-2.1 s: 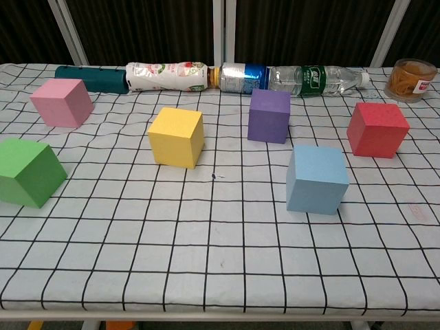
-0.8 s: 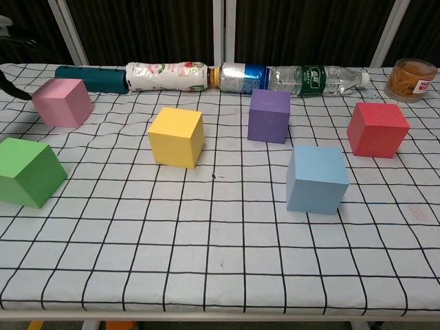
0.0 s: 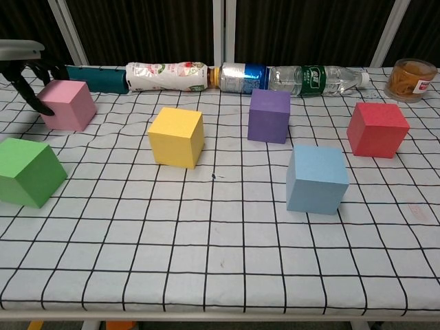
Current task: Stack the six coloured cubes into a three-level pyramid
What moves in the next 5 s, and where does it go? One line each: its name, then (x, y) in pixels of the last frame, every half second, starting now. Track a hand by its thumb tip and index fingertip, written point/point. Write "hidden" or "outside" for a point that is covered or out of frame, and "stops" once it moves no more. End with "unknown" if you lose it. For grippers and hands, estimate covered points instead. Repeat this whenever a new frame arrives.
pink cube: (65, 105) (100, 123) (124, 126) (142, 132) (146, 135) (151, 137) stops
yellow cube: (177, 138) (177, 138) (177, 138) (187, 140) (189, 140) (192, 141) stops
left robot hand: (53, 114)/(68, 82) (84, 132)/(103, 96) (110, 137)/(126, 99) (131, 143)/(143, 106) (136, 147)/(148, 109) (142, 148)/(153, 110) (144, 149)/(155, 111) (145, 150)/(159, 107) (144, 151)/(164, 101) (102, 109)/(122, 55) (14, 89)/(33, 26)

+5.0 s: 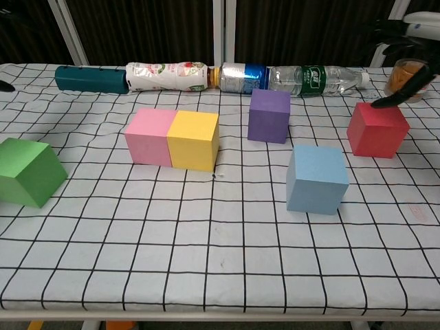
purple cube: (269, 116) (269, 116) (266, 114) (262, 119) (255, 137) (242, 142) (237, 145) (237, 143) (233, 144) (231, 143) (229, 143)
left robot hand: (14, 89)/(33, 26) (15, 96)/(44, 37) (14, 97)/(44, 39) (11, 97)/(40, 39) (10, 98)/(38, 40) (8, 99)/(37, 41) (8, 100)/(37, 42) (8, 100)/(37, 42) (9, 101)/(37, 43) (11, 101)/(39, 43) (12, 102)/(41, 45)
right robot hand: (372, 105)/(360, 38) (293, 116)/(281, 67) (263, 118)/(256, 79) (258, 122)/(248, 89) (251, 142)/(238, 106) (239, 148)/(224, 111) (234, 151)/(220, 112) (234, 148)/(221, 109) (229, 150)/(216, 110) (227, 150)/(214, 110) (225, 150)/(213, 108)

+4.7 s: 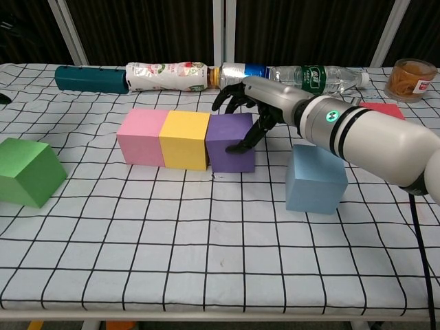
left robot hand: (12, 101)/(40, 44) (12, 102)/(41, 45) (12, 100)/(40, 42) (13, 100)/(41, 43) (12, 100)/(40, 43) (11, 100)/(40, 43) (10, 100)/(39, 42) (4, 104)/(32, 57) (0, 131)/(24, 83) (0, 166)/(29, 113) (2, 188)/(40, 140)
right robot hand: (226, 151)/(213, 110) (224, 149)/(212, 107) (229, 152)/(213, 99) (233, 149)/(219, 95) (228, 146)/(216, 92) (224, 146)/(213, 90) (225, 146)/(214, 84) (276, 108)/(266, 40) (347, 65)/(343, 6) (373, 58)/(370, 4) (376, 67)/(370, 14)

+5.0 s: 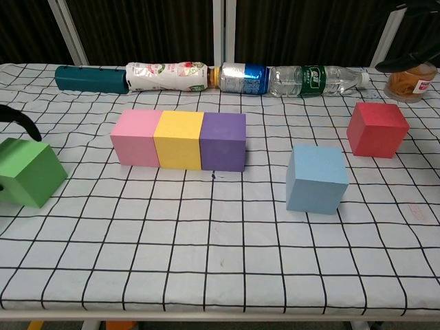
green cube: (23, 173) (49, 119) (90, 88) (134, 94) (142, 100) (142, 100) (142, 101) (142, 90) (146, 91) (147, 98) (148, 101)
left robot hand: (2, 188)/(40, 140) (34, 132)/(58, 85) (80, 98)/(95, 54) (123, 102)/(143, 62) (130, 109)/(162, 61) (122, 109)/(164, 65) (129, 110)/(162, 71) (135, 99)/(157, 59) (141, 99)/(160, 60) (144, 106)/(163, 67) (146, 109)/(165, 70)
right robot hand: (376, 67)/(370, 14) (385, 63)/(381, 14) (396, 58)/(392, 13) (408, 55)/(404, 8) (417, 52)/(417, 1) (421, 48)/(424, 0) (423, 48)/(426, 0) (425, 47)/(429, 0) (425, 49)/(428, 0) (423, 52)/(428, 0) (423, 53)/(428, 0)

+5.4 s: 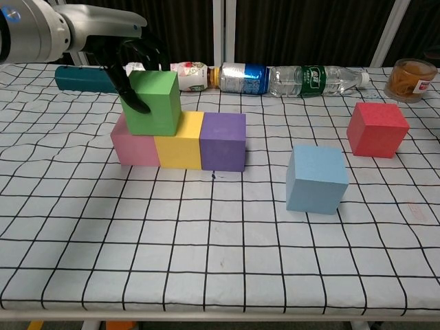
red cube: (377, 130) (377, 130) (377, 130) (377, 130) (377, 130) (359, 124) (310, 94) (242, 89) (223, 97) (217, 105) (217, 105)
left robot hand: (149, 111)/(167, 72) (150, 116)/(175, 69) (138, 102)/(165, 51) (90, 73)/(108, 24) (40, 71)/(57, 21) (29, 76)/(48, 25) (16, 71)/(30, 18) (14, 72)/(26, 19) (11, 73)/(23, 19) (8, 72)/(19, 19) (3, 70)/(13, 17)
right robot hand: (424, 53)/(429, 0) (425, 54)/(430, 1) (430, 62)/(434, 11) (435, 97)/(434, 50) (418, 132)/(411, 90) (379, 127)/(368, 87) (327, 99)/(318, 55) (257, 92)/(244, 49) (239, 104)/(223, 49) (236, 116)/(218, 49) (239, 115)/(213, 47)

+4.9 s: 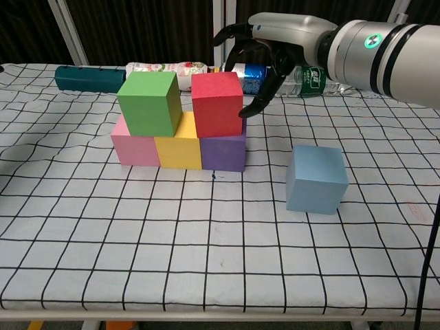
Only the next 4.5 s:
red cube: (217, 105) (217, 105) (217, 105) (217, 98) (206, 99) (201, 102) (198, 105) (197, 106) (194, 105) (192, 105)
right robot hand: (239, 115)/(213, 45) (239, 113)/(210, 56) (228, 118)/(195, 63) (222, 110)/(201, 61) (211, 111)/(192, 62) (205, 114)/(187, 65) (203, 117)/(185, 68) (201, 118)/(182, 69) (198, 118)/(180, 69) (196, 117)/(179, 69)

